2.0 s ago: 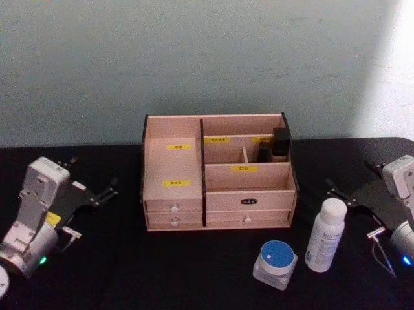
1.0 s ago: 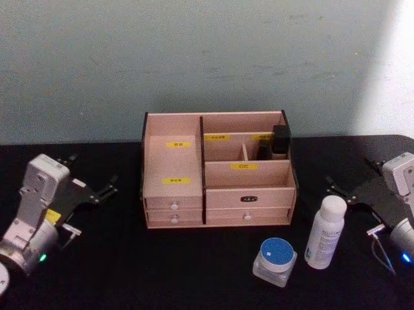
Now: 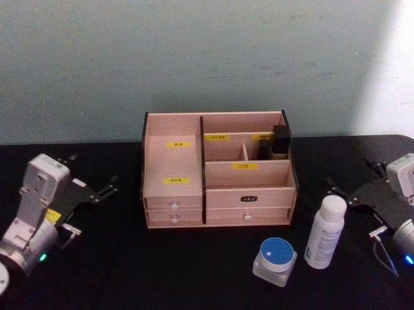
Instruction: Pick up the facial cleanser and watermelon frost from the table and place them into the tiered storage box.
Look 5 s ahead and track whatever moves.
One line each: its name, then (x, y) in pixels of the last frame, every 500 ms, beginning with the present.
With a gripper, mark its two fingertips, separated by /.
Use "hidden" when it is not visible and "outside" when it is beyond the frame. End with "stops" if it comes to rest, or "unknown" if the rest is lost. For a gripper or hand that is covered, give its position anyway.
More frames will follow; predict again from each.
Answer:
robot's right gripper: (330, 180)/(368, 159) (345, 189)/(383, 168) (357, 211)/(394, 186) (358, 241)/(392, 211) (342, 254)/(372, 225) (330, 247)/(361, 221) (321, 238)/(352, 214) (314, 234)/(345, 211) (314, 233)/(345, 210) (319, 228)/(339, 214) (320, 227)/(338, 214)

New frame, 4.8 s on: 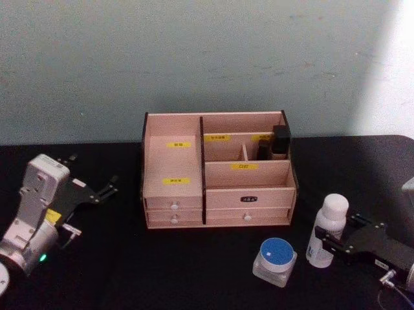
white cleanser bottle: (327, 231) (327, 223) (312, 193) (295, 163) (271, 138) (251, 126) (242, 123) (237, 123) (234, 124) (233, 132) (232, 140)
robot's right gripper: (320, 228)/(338, 214) (319, 219)/(338, 205) (312, 191)/(331, 176) (287, 159)/(307, 145) (263, 131)/(283, 118) (242, 121)/(262, 109) (232, 117)/(251, 106) (228, 117)/(247, 106) (226, 118)/(245, 107) (224, 128)/(243, 117) (223, 136)/(242, 125)

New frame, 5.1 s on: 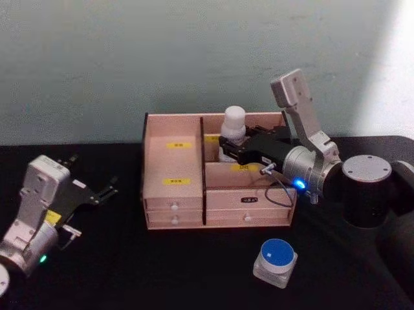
robot's right gripper: (223, 137)/(242, 127) (224, 140)/(242, 130) (220, 142)/(247, 127) (218, 144)/(249, 126) (225, 138)/(257, 120) (252, 163)/(282, 142) (279, 214)/(307, 187) (276, 242)/(301, 213) (268, 253)/(292, 224) (263, 254)/(287, 225) (262, 255)/(286, 226)

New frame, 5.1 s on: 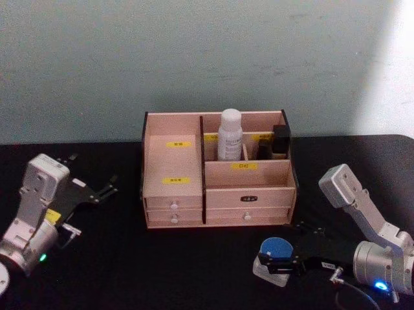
clear jar with blue lid: (275, 263) (276, 262) (276, 262) (276, 262) (277, 261) (278, 261) (273, 247) (258, 222) (235, 198) (210, 178) (188, 161)
robot's right gripper: (262, 255)/(286, 227) (262, 257)/(286, 228) (262, 260)/(286, 232) (262, 262)/(285, 233) (264, 258)/(282, 236) (265, 257)/(282, 236) (264, 245)/(281, 223) (247, 217)/(264, 193) (219, 193)/(237, 169) (194, 173)/(211, 151) (174, 156)/(193, 137)

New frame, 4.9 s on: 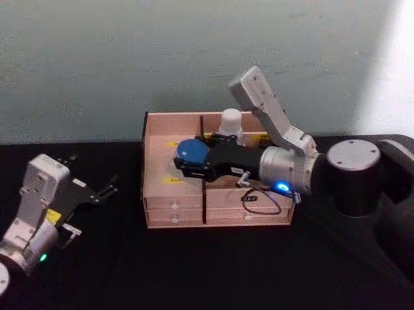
clear jar with blue lid: (191, 162) (178, 154) (175, 155) (174, 157) (173, 159) stops
robot's right gripper: (178, 159)/(197, 139) (165, 150)/(184, 132) (163, 150)/(182, 134) (162, 150)/(182, 133) (159, 153)/(186, 130) (159, 151)/(186, 129) (169, 129)/(198, 107) (233, 106)/(268, 90) (290, 102)/(329, 91) (310, 124)/(351, 117) (317, 145)/(356, 138)

